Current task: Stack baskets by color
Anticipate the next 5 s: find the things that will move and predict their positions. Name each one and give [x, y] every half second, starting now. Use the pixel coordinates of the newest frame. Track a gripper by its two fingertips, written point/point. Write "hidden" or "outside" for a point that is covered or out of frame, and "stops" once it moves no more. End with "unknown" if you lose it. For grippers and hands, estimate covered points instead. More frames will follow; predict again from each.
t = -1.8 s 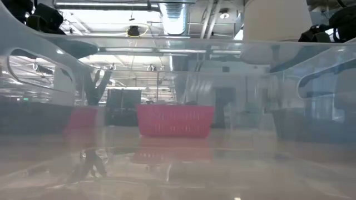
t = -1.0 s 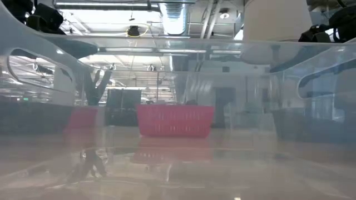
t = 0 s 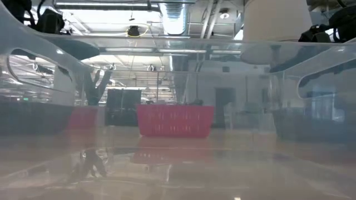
black slotted basket: [318, 126] [318, 126] [318, 126] [318, 126] [318, 126] [318, 126] [311, 119] [303, 111] [261, 82] [157, 34] [76, 25]
robot's left gripper: [100, 55]/[100, 55] [99, 57]/[99, 57] [96, 16]/[96, 16] [101, 28]/[101, 28] [105, 49]/[106, 41] [98, 55]/[100, 45] [97, 56]/[98, 46] [90, 61]/[91, 52] [98, 54]/[100, 45] [107, 6]/outside outside
robot's right gripper: [270, 71]/[269, 72] [268, 65]/[268, 66] [265, 21]/[265, 21] [278, 45]/[279, 51] [299, 78]/[319, 85] [331, 97]/outside outside outside [303, 71]/[304, 71] [182, 43]/[182, 43] [85, 38]/[85, 39]

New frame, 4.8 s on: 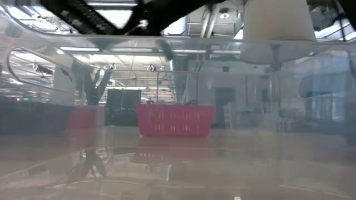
black slotted basket: [82, 14] [67, 40] [52, 65] [43, 77] [38, 91] [32, 102] [31, 103] [31, 103] [31, 103] [31, 103] [31, 113]
robot's right gripper: [115, 40]/[115, 40] [69, 58]/[69, 58] [53, 79]/[53, 80] [53, 86]/[54, 88] [52, 83]/[57, 91] [49, 77]/[60, 96] [46, 63]/[58, 83] [49, 61]/[63, 80] [49, 58]/[55, 68] [57, 70]/[58, 71] [62, 90]/[62, 90]

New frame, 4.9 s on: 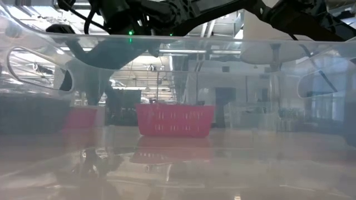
black slotted basket: hidden hidden hidden hidden hidden hidden hidden [239, 37] [127, 11] [52, 21] [35, 50]
robot's left gripper: outside outside outside outside [111, 5]/outside [112, 7]/outside [111, 8]/outside [105, 9]/outside outside outside outside
robot's right gripper: [61, 89]/[61, 89] [70, 48]/[71, 49] [225, 1]/[229, 3] outside outside outside outside [279, 43]/[279, 44] [143, 39]/[143, 39] [72, 45]/[73, 45] [53, 75]/[53, 75]

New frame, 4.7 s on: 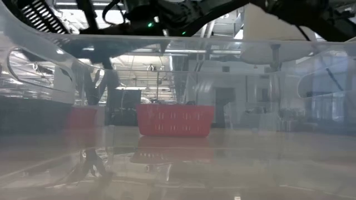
black slotted basket: [31, 115] [31, 115] [31, 115] [31, 115] [31, 115] [31, 115] [31, 115] [28, 115] [25, 115] stops
black slotted basket: [33, 31] [35, 62] [36, 78] [35, 79] [34, 79] [27, 99] [27, 99] [25, 98] [24, 98] stops
robot's right gripper: [59, 53]/[59, 53] [55, 82]/[55, 83] [61, 91]/[61, 92] [60, 89]/[63, 94] [57, 83]/[61, 90] [54, 75]/[65, 97] [52, 71]/[61, 91] [56, 80]/[57, 83] [49, 79]/[50, 80] [50, 79]/[55, 88] [51, 71]/[60, 89]

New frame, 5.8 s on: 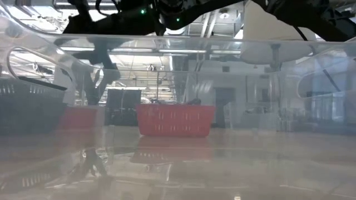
black slotted basket: [22, 99] [22, 105] [22, 111] stops
red slotted basket: hidden hidden hidden hidden hidden hidden hidden hidden hidden [141, 23] [176, 62]
robot's left gripper: outside outside outside outside [5, 6]/outside outside outside outside outside [134, 38]/[134, 38] [155, 84]/[155, 84]
robot's right gripper: [52, 47]/[60, 61] [49, 68]/[50, 69] [50, 76]/[50, 77] [90, 35]/[91, 36] [195, 23]/[195, 23] [232, 27]/[232, 27] [285, 35]/[285, 35] [299, 30]/[300, 31] [286, 26]/[288, 27] [277, 21]/[277, 22] [303, 4]/[302, 5]

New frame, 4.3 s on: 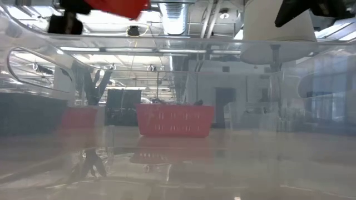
red slotted basket: [117, 2] [176, 56] [176, 73] [176, 88] [176, 103] [176, 114] stops
red slotted basket: [78, 118] [78, 118] [78, 118] [78, 118] [78, 118] [78, 118] [78, 118] [78, 118] [80, 118] [82, 117] [109, 92]
robot's left gripper: [112, 11]/[112, 11] [149, 74]/[149, 74] [147, 83]/[147, 83] [147, 92]/[147, 92] [147, 99]/[147, 99] [139, 101]/[148, 99] [115, 81]/[133, 81] [90, 78]/[102, 85] [73, 107]/[85, 114] [80, 118]/[86, 120] [111, 95]/[111, 95]
robot's right gripper: [275, 24]/[276, 24] [296, 14]/[296, 14] [309, 0]/[309, 1] [309, 6]/[308, 6] [308, 9]/[308, 9] [308, 8]/[308, 9] [306, 4]/[306, 5] [303, 5]/[303, 6] [301, 8]/[301, 8] [296, 12]/[296, 13] [295, 16]/[295, 16]

